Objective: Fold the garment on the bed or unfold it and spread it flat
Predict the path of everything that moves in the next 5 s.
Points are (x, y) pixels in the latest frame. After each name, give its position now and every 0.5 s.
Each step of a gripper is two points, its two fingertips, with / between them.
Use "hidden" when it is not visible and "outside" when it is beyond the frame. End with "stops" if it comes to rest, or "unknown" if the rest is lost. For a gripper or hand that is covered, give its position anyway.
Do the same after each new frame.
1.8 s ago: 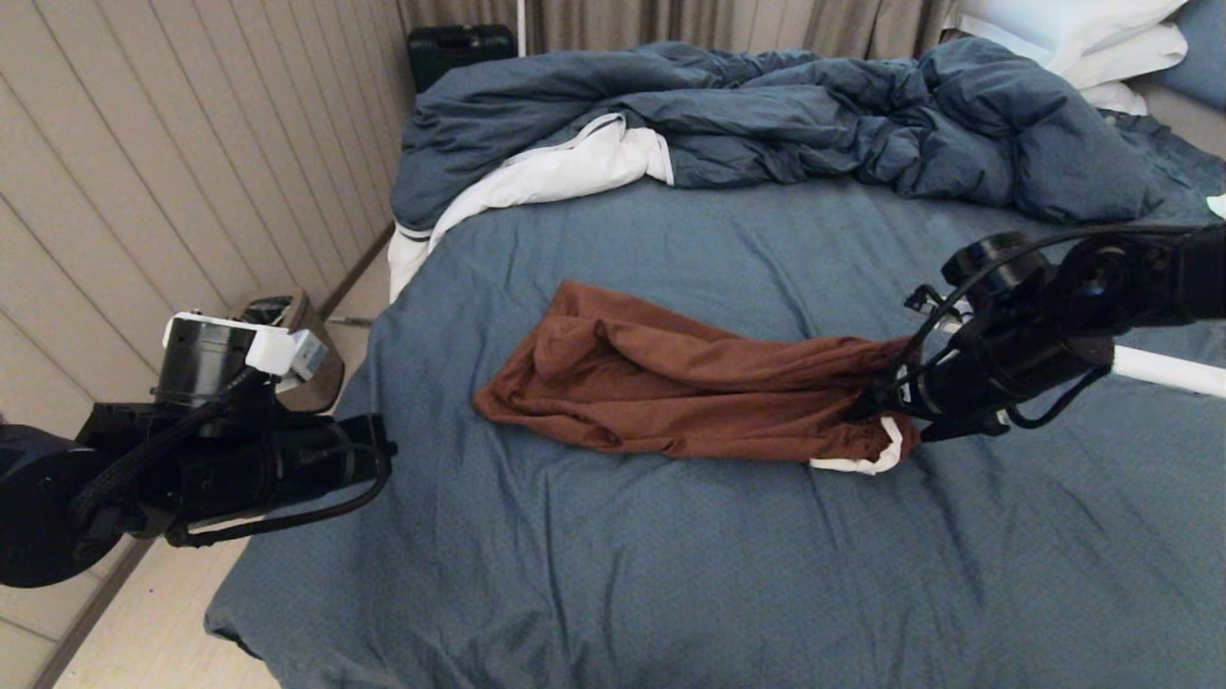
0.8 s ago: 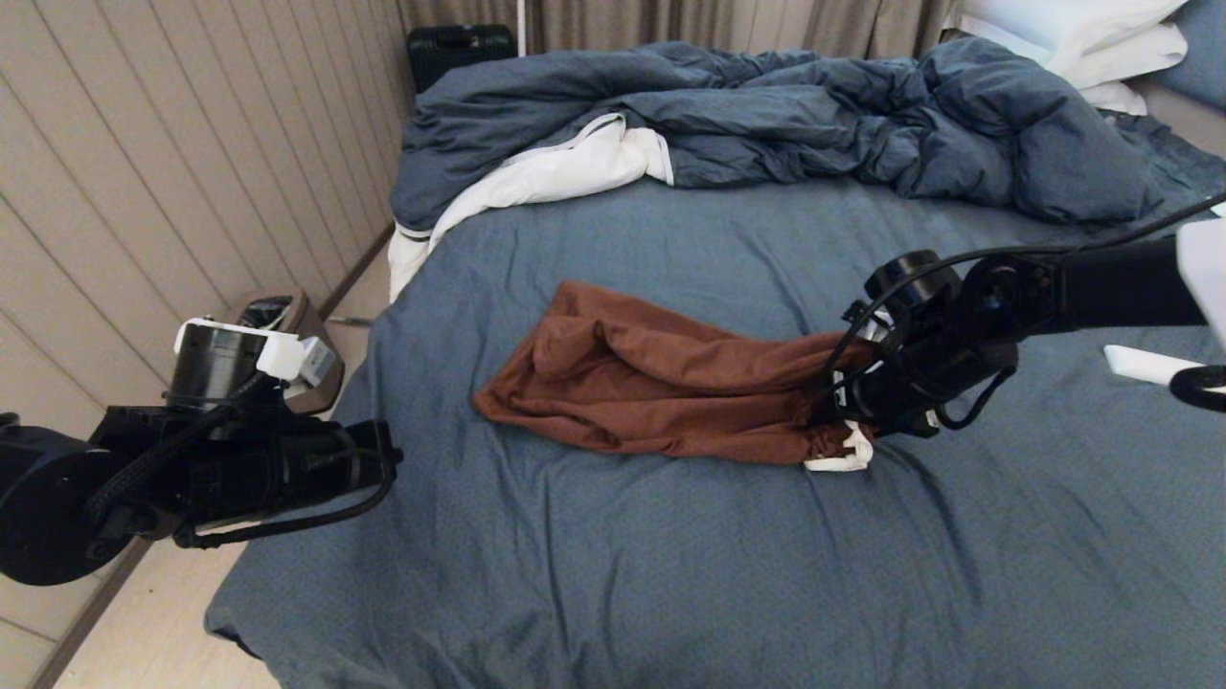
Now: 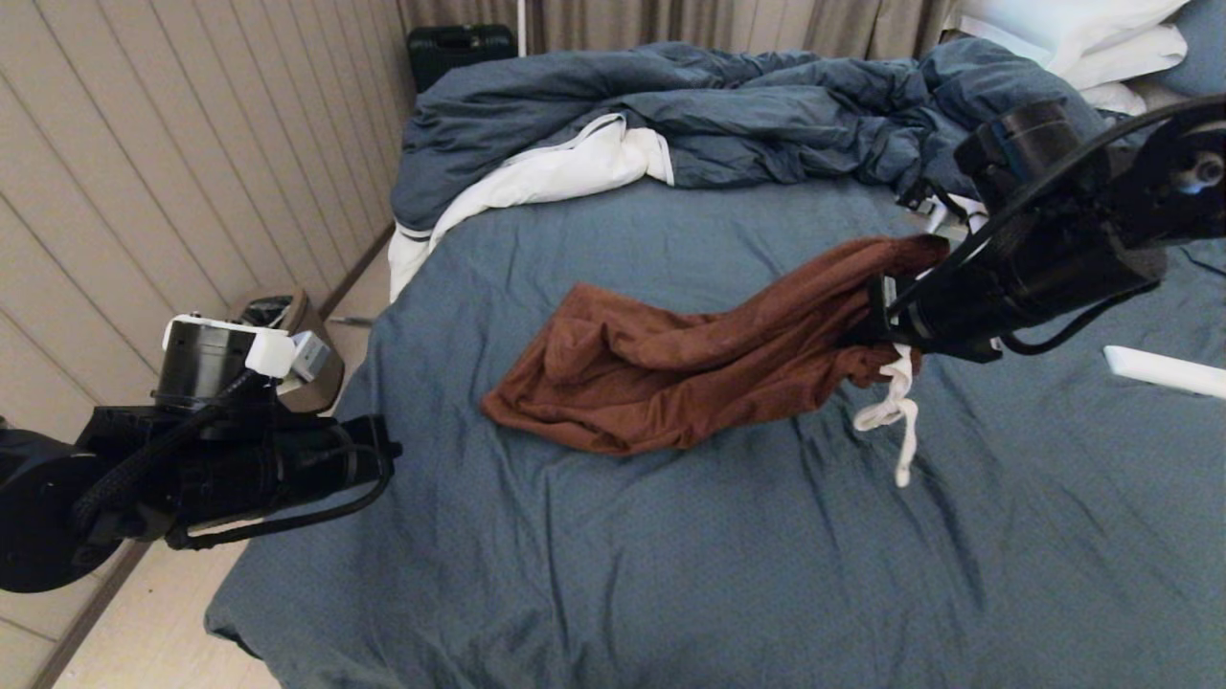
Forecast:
brown drawstring shorts: (709, 354) (697, 282) (661, 211) (648, 217) (635, 224) (623, 232) (636, 271) (704, 364) (766, 459) (771, 486) (780, 494)
robot's left gripper: (392, 458)/(394, 458) (390, 451)/(391, 450) (388, 448)/(390, 448) (391, 446)/(393, 446) (390, 442)/(391, 441) (387, 423)/(389, 422) (387, 422)/(389, 421) (387, 424)/(389, 423) (390, 430)/(391, 429) (393, 436)/(395, 435) (399, 442)/(401, 442)
robot's right gripper: (844, 355)/(872, 361) (759, 251)/(789, 258) (678, 198)/(712, 201) (697, 41)/(737, 57) outside (624, 13)/(671, 26) (611, 79)/(655, 81) (825, 281)/(852, 276) (948, 422)/(973, 417) (945, 455)/(970, 452) (965, 465)/(1003, 462)

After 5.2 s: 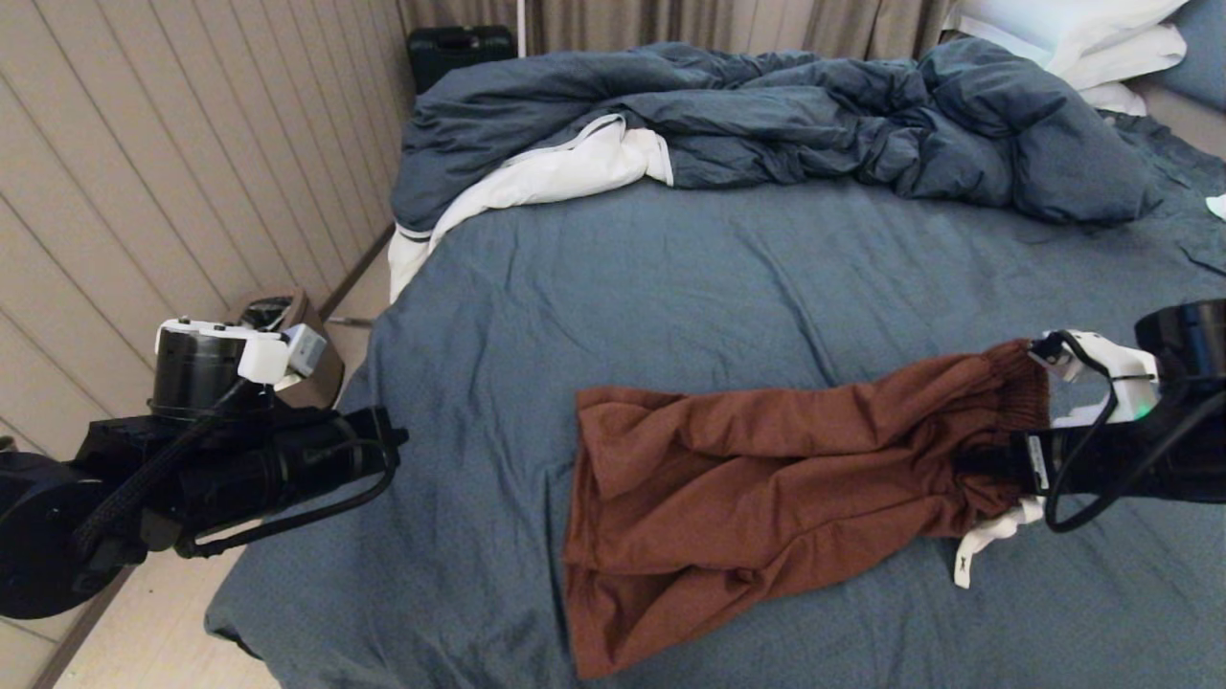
robot's left gripper: (401, 444)/(402, 444) (401, 445)/(402, 444) (402, 409)/(404, 408) (482, 408)/(484, 408) (580, 468)/(582, 468) (642, 539)/(644, 539) (708, 632)/(711, 633) (713, 631)/(716, 632) (684, 575)/(687, 576) (672, 525)/(674, 525) (638, 478)/(640, 478)
robot's right gripper: (958, 470)/(1010, 466) (992, 484)/(1067, 480) (1047, 443)/(1129, 451) (990, 422)/(992, 422) (903, 432)/(905, 432) (885, 460)/(887, 460) (846, 448)/(848, 448) (805, 400)/(807, 400) (782, 367)/(784, 367) (807, 376)/(809, 376) (827, 389)/(829, 389)

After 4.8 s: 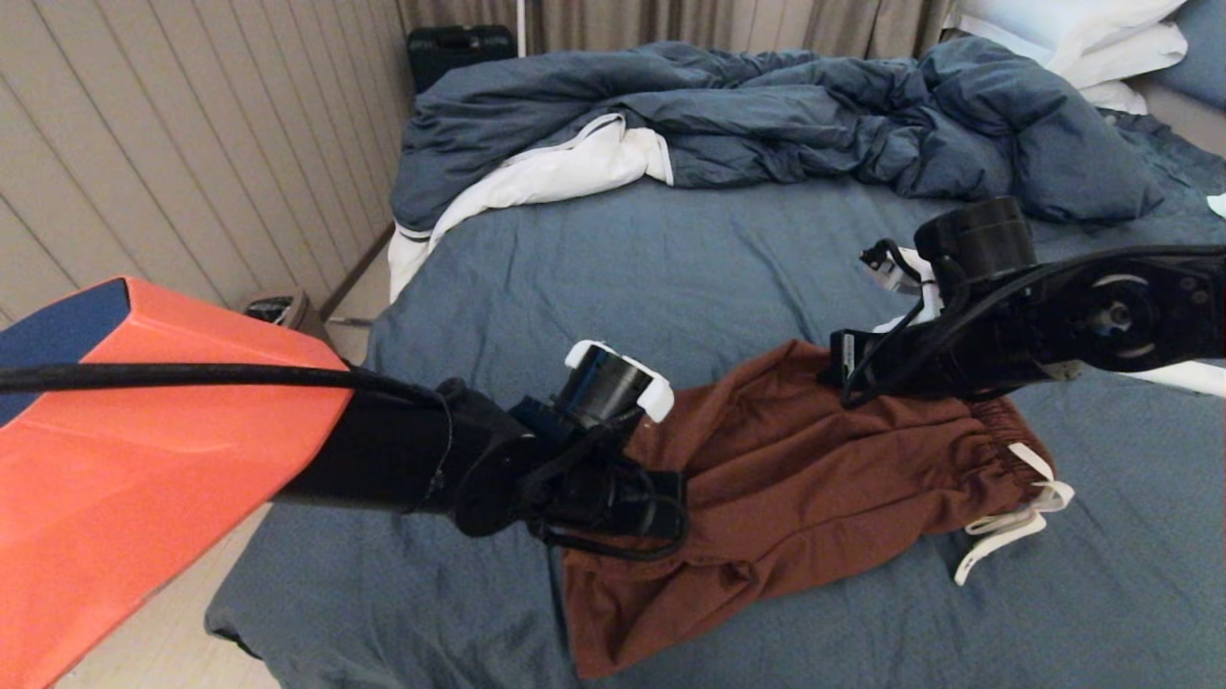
brown drawstring shorts: (785, 482) (783, 481) (781, 480) (776, 477) (776, 477) (776, 477) (776, 477) (772, 477) (766, 477) (757, 473) (834, 473)
robot's left gripper: (659, 518)/(661, 518) (631, 461)/(633, 461) (636, 410)/(638, 409) (585, 336)/(586, 336) (528, 354)/(530, 353) (426, 482)/(428, 482) (412, 489)/(414, 489) (411, 499)/(413, 498) (419, 506)/(420, 506) stops
robot's right gripper: (823, 383)/(826, 384) (831, 401)/(833, 402) (841, 417)/(843, 417) (861, 422)/(864, 422) (926, 431)/(933, 432) (989, 434)/(1056, 438) (991, 456)/(1080, 459) (949, 489)/(1038, 494) (907, 498)/(965, 503) (921, 468)/(937, 468) (1008, 464)/(1025, 465)

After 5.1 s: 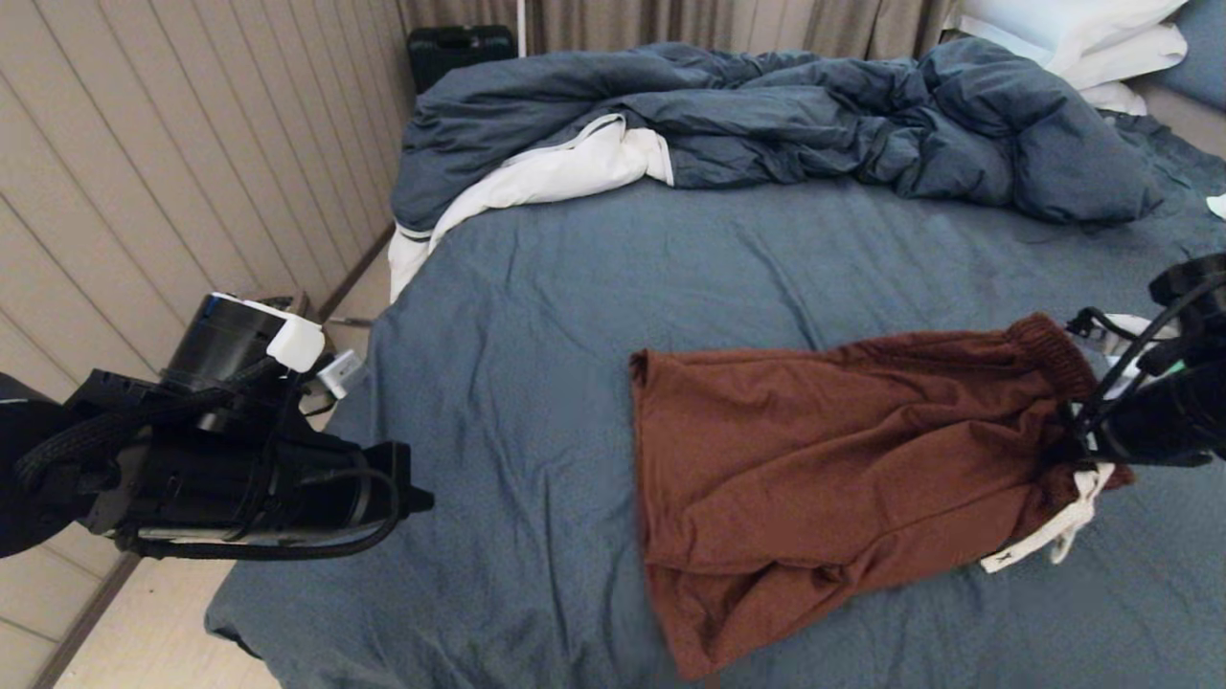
brown drawstring shorts: (856, 473) (924, 465) (847, 471) (800, 492) (784, 496) (776, 499) stops
robot's left gripper: (422, 511)/(424, 511) (422, 510)/(424, 509) (422, 514)/(424, 514) (423, 521)/(425, 521) (425, 528)/(427, 527) (421, 517)/(422, 516) (271, 466)/(273, 465) outside outside outside outside
robot's right gripper: (1047, 466)/(1066, 467) (1114, 436)/(1134, 437) (894, 386)/(910, 383) (725, 429)/(739, 423) (695, 454)/(742, 433) (701, 429)/(771, 399) (955, 342)/(969, 338) outside outside outside outside

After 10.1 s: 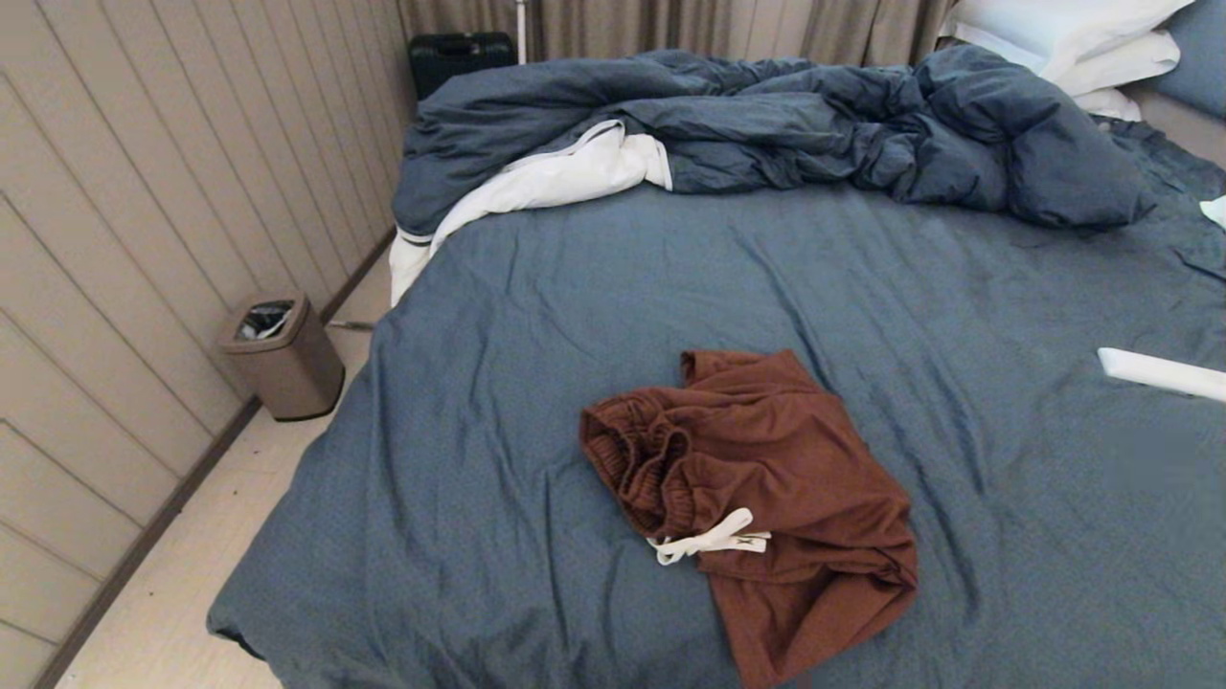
brown drawstring shorts: (770, 501) (770, 501) (770, 501) (770, 501) (770, 501) (770, 501) (770, 501) (772, 500) (790, 495) (832, 490) (884, 490)
robot's right gripper: outside (1189, 196)/(1193, 196) (827, 375)/(830, 374) (672, 424)/(710, 404) (615, 471)/(680, 430) (622, 482)/(691, 427) (621, 502)/(677, 451) (649, 464)/(657, 458) (750, 397)/(759, 392) (962, 369)/(973, 367) (1091, 407)/(1104, 407)

